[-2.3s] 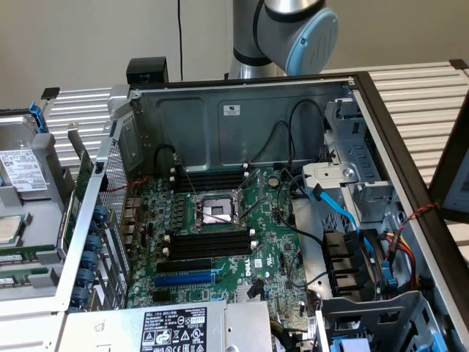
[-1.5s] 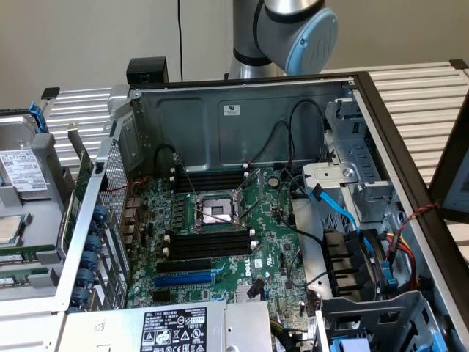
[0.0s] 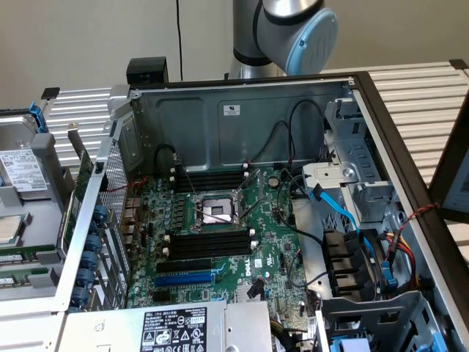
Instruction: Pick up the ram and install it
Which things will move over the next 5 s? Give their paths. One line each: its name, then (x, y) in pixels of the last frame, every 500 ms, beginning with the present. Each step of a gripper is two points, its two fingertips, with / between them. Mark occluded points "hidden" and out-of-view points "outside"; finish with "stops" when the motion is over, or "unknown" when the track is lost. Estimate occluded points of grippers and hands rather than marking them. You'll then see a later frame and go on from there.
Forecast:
black two-finger gripper: outside outside outside outside outside outside outside (0, 238)/(4, 220) (0, 243)/(5, 225) (0, 249)/(7, 231) (0, 254)/(9, 236)

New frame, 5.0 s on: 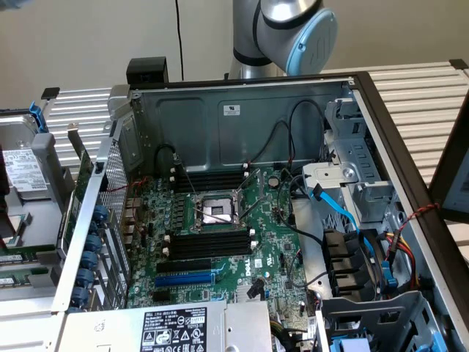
black two-finger gripper: (0, 254)/(9, 236) (3, 259)/(11, 240) (5, 263)/(12, 245) (8, 268)/(14, 249) (9, 271)/(16, 252) (11, 275)/(17, 256) (13, 278)/(18, 260) (14, 281)/(19, 263) (15, 282)/(20, 265) (15, 281)/(19, 267) (14, 276)/(16, 271)

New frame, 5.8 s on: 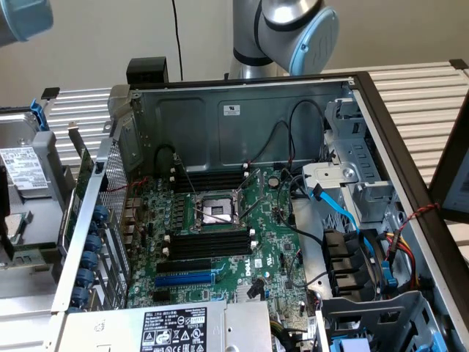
green RAM stick: (0, 260) (0, 248) (0, 236) (0, 224) (0, 212) (0, 197) (0, 183) (0, 167) (3, 152) (15, 143) (32, 138)
black two-finger gripper: (5, 261)/(7, 256) (4, 249)/(5, 244) (3, 236)/(4, 231) (1, 224)/(2, 219) (0, 211)/(0, 207) (0, 196)/(0, 192) (0, 181)/(0, 177) (3, 166)/(4, 161) (11, 151)/(13, 147) (24, 142)/(26, 138) (41, 137)/(44, 133)

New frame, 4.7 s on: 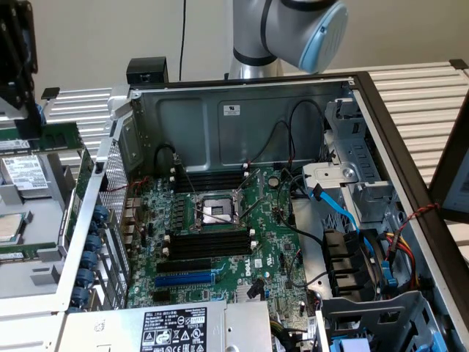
green RAM stick: (20, 139) (40, 137) (59, 135) (80, 134) (101, 134) (122, 134) (143, 133) (162, 133) (181, 133) (200, 133) (207, 128)
black two-finger gripper: (29, 139)/(32, 134) (50, 136)/(52, 132) (70, 134)/(72, 129) (91, 132)/(92, 128) (112, 132)/(113, 127) (133, 131)/(134, 127) (155, 131)/(155, 127) (174, 131)/(174, 127) (193, 131)/(193, 126) (213, 131)/(213, 126) (220, 126)/(220, 122)

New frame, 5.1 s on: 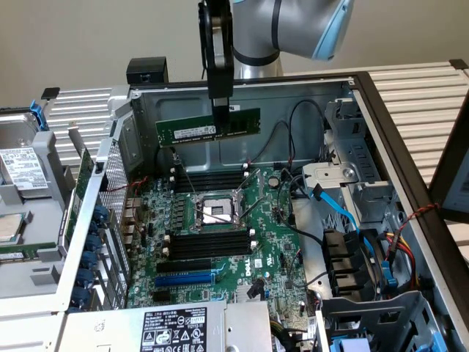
green RAM stick: (209, 128) (210, 129) (210, 130) (210, 131) (210, 132) (210, 133) (209, 132) (207, 131) (205, 135) (204, 139) (205, 142)
black two-finger gripper: (221, 125)/(221, 121) (222, 127)/(222, 122) (222, 129)/(222, 124) (221, 129)/(221, 125) (221, 130)/(221, 126) (221, 131)/(221, 126) (220, 130)/(220, 125) (218, 129)/(218, 125) (216, 133)/(216, 128) (215, 137)/(215, 133) (216, 141)/(216, 136)

